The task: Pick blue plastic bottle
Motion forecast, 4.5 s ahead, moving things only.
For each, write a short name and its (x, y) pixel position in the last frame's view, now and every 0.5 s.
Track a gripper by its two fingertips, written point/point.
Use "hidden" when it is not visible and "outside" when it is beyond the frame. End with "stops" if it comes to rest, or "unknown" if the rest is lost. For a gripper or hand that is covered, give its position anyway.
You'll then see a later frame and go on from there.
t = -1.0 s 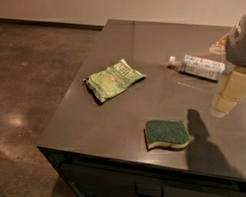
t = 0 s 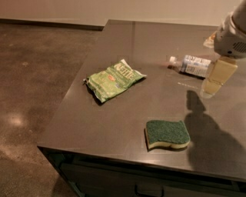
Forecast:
plastic bottle with blue label: (199, 67) (199, 67) (199, 67) (199, 67) (199, 67) (199, 68) (198, 68) (197, 65) (194, 58) (186, 49)
robot gripper: (206, 95)/(206, 44) (203, 85)/(205, 42) (203, 81)/(206, 42) (202, 80)/(205, 43) (200, 82)/(202, 47) (197, 78)/(198, 56) (197, 75)/(197, 59) (196, 72)/(195, 57) (193, 66)/(191, 50) (187, 58)/(183, 40)

